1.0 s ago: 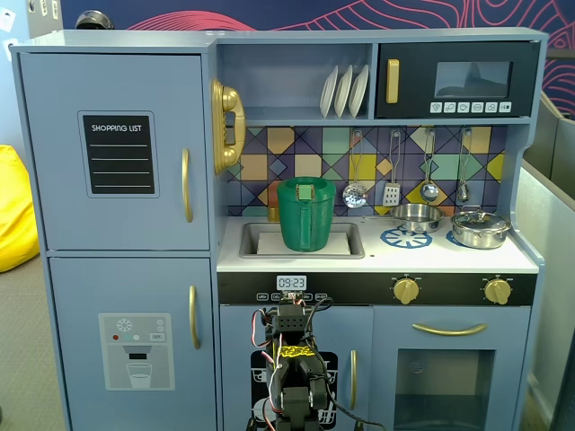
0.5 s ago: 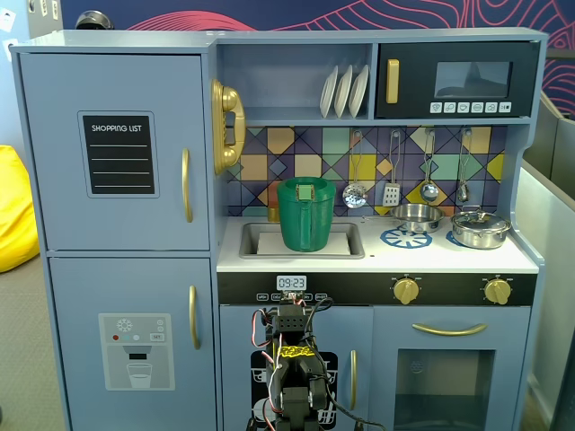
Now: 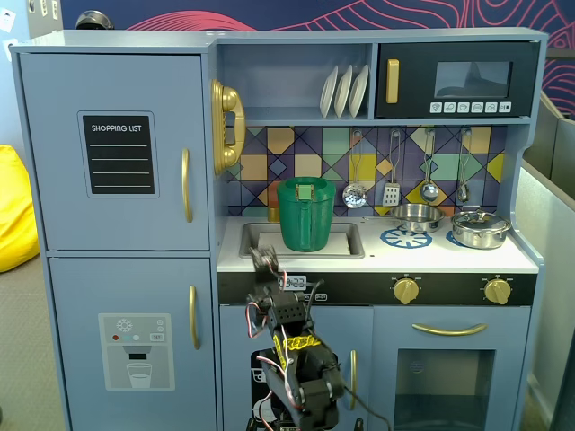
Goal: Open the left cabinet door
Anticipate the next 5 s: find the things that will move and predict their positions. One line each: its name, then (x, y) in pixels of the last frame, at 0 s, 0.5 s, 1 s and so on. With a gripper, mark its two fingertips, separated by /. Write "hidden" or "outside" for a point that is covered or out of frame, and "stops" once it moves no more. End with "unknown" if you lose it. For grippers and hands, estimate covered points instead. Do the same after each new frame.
blue cabinet door with shopping list: (119, 153) (119, 153) (119, 153) (119, 153) (116, 156) (109, 162) (114, 158) (114, 158) (102, 164) (75, 172) (75, 172)
gripper: (267, 317)/(267, 317) (215, 223)/(207, 226) (199, 202)/(185, 207) (186, 191)/(172, 196) (147, 195)/(136, 205) (144, 198)/(135, 208) (211, 198)/(201, 206) (245, 211)/(236, 216) (173, 210)/(166, 218) (172, 209)/(167, 214) (289, 276)/(284, 276)

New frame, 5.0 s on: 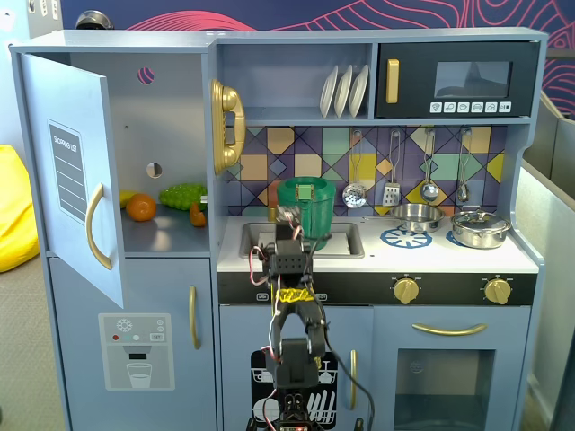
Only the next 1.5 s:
gripper: (289, 276)/(284, 276) (300, 349)/(295, 348) (301, 376)/(297, 375) (300, 388)/(300, 388)

